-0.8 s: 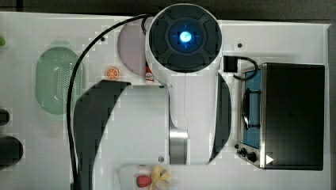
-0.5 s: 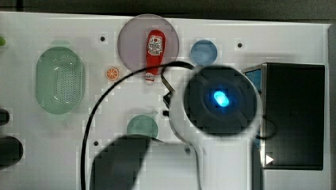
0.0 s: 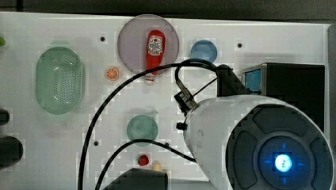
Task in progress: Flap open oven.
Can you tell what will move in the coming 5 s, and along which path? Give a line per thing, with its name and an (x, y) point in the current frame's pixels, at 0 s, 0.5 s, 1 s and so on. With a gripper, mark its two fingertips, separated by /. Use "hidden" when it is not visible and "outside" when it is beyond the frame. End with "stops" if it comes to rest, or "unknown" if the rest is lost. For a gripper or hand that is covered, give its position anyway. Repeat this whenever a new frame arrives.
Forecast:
blue oven door with black handle: (253, 109) (253, 109) (253, 109) (253, 109) (253, 109) (253, 109) (250, 109) (240, 108) (230, 107) (223, 107) (223, 107)
gripper: (205, 132)/(188, 109) (203, 129)/(196, 119) (232, 130)/(224, 122) (254, 131)/(245, 127) (262, 116)/(253, 114) (259, 115)/(251, 114) (257, 112)/(248, 111) (243, 109)/(234, 109) (217, 106)/(209, 107) (205, 109)/(199, 109) (197, 105)/(191, 105)

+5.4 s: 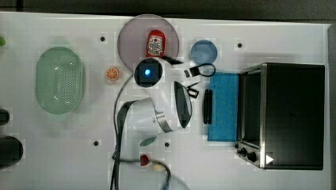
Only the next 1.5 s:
gripper: (190, 91)/(183, 88) (192, 85)/(184, 78) (198, 117)/(190, 109) (201, 114)/(193, 104)

